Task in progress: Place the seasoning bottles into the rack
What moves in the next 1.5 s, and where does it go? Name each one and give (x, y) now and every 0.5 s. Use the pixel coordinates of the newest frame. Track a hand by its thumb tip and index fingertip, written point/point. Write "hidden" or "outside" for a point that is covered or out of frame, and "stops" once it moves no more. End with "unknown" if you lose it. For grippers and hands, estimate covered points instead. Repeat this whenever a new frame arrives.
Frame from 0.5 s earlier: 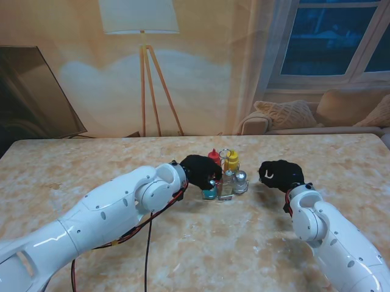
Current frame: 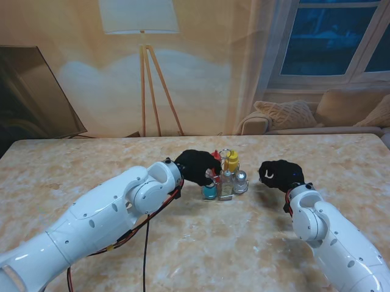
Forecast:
left robot hand: (213, 183)/(218, 174) (199, 175)/(202, 166) (174, 175)/(174, 165) (163, 182)/(160, 175)

